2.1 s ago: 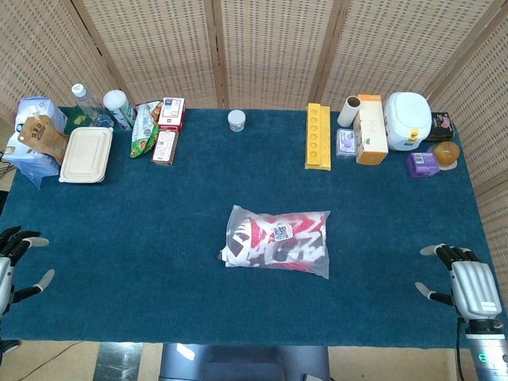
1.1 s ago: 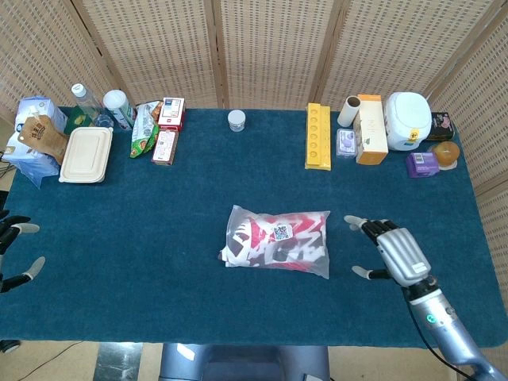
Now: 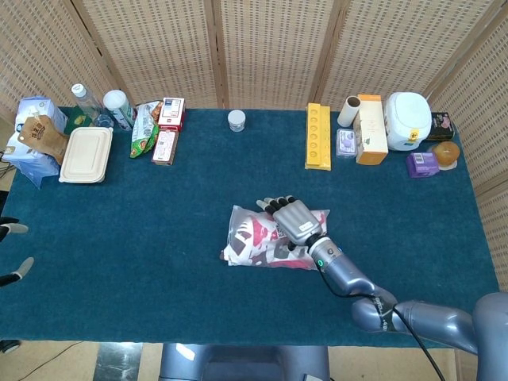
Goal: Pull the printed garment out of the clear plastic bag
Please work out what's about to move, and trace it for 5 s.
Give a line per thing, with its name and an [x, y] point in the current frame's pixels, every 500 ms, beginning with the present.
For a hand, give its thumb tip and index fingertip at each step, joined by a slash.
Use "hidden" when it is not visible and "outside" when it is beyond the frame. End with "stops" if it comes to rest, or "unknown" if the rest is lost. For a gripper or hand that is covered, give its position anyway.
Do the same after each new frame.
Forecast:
printed garment: [275, 240] [276, 236] [275, 238] [265, 247] [256, 256] [252, 260] [252, 262] [252, 264] [255, 265] [256, 265] [259, 260]
clear plastic bag: [278, 239] [279, 235] [278, 237] [269, 247] [261, 256] [257, 259] [257, 261] [257, 263] [260, 264] [260, 265] [263, 260]
left robot hand: [32, 259]/[27, 229] [33, 260]/[28, 229] [36, 260]/[32, 230] [58, 257]/[59, 227] [107, 251]/[116, 222] [163, 258]/[177, 238] [185, 268]/[199, 247] [197, 274]/[211, 252] [204, 271]/[217, 248] [207, 269]/[219, 247] [213, 268]/[222, 249]
right robot hand: [283, 246]/[257, 202] [283, 248]/[255, 206] [277, 246]/[260, 220] [272, 248]/[257, 221] [270, 257]/[255, 228] [268, 261]/[251, 232] [269, 264]/[251, 235] [268, 265]/[251, 236] [272, 266]/[253, 237] [271, 266]/[253, 237] [275, 261]/[257, 231]

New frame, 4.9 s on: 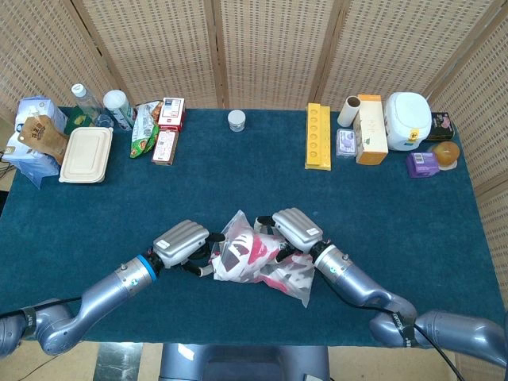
printed garment: [259, 260] [260, 260] [261, 261] [260, 263] [258, 262] [263, 257] [269, 246] stops
clear plastic bag: [263, 260] [264, 260] [265, 260] [264, 263] [261, 262] [266, 257] [273, 247] stops
left robot hand: [213, 268]/[222, 249] [215, 269]/[223, 250] [217, 269]/[224, 252] [216, 269]/[222, 254] [215, 265]/[220, 252] [220, 257]/[224, 245] [222, 253]/[225, 242] [221, 246]/[225, 237] [221, 244]/[225, 234] stops
right robot hand: [275, 261]/[257, 231] [276, 262]/[259, 232] [277, 263]/[259, 233] [275, 265]/[258, 235] [274, 264]/[258, 236] [277, 259]/[264, 233] [284, 253]/[265, 199] [310, 257]/[282, 213] [319, 277]/[302, 254] [306, 287]/[286, 279] [304, 284]/[292, 276]

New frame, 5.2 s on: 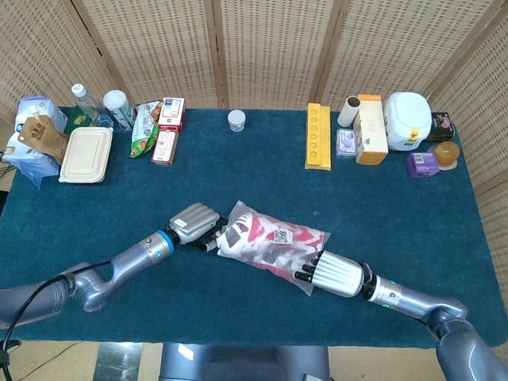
printed garment: [268, 245] [267, 245] [266, 245] [266, 245] [265, 246] [264, 247] [264, 246] [258, 246] [244, 244] [221, 238] [212, 237]
clear plastic bag: [271, 246] [270, 246] [270, 246] [269, 246] [268, 246] [268, 248] [270, 248] [276, 250] [285, 247] [301, 242] [308, 241]
left robot hand: [217, 243]/[221, 233] [216, 244]/[221, 234] [216, 244]/[220, 234] [215, 244]/[220, 234] [215, 244]/[220, 234] [214, 243]/[219, 234] [211, 241]/[215, 231] [199, 237]/[204, 227] [178, 229]/[183, 219] [152, 216]/[156, 207] [139, 220]/[147, 202]
right robot hand: [304, 283]/[294, 275] [296, 281]/[281, 276] [294, 281]/[279, 275] [290, 280]/[278, 274] [287, 280]/[277, 274] [288, 282]/[279, 277] [298, 283]/[289, 276] [312, 280]/[302, 274] [326, 273]/[317, 266] [346, 264]/[338, 257] [354, 260]/[347, 253]

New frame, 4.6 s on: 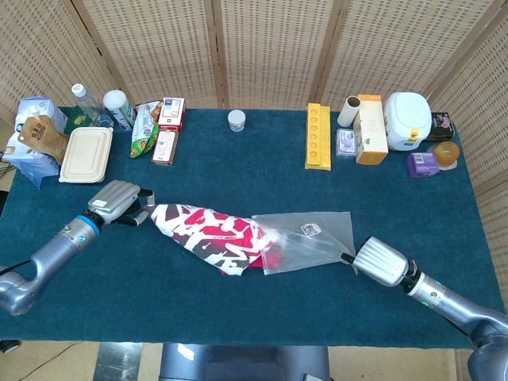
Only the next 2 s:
left robot hand: [147, 214]/[151, 205] [137, 221]/[146, 202] [130, 235]/[140, 178] [90, 246]/[85, 188] [50, 279]/[29, 223]
right robot hand: [350, 263]/[342, 256] [355, 260]/[348, 252] [348, 278]/[333, 231] [374, 255]/[383, 202] [419, 260]/[444, 218]

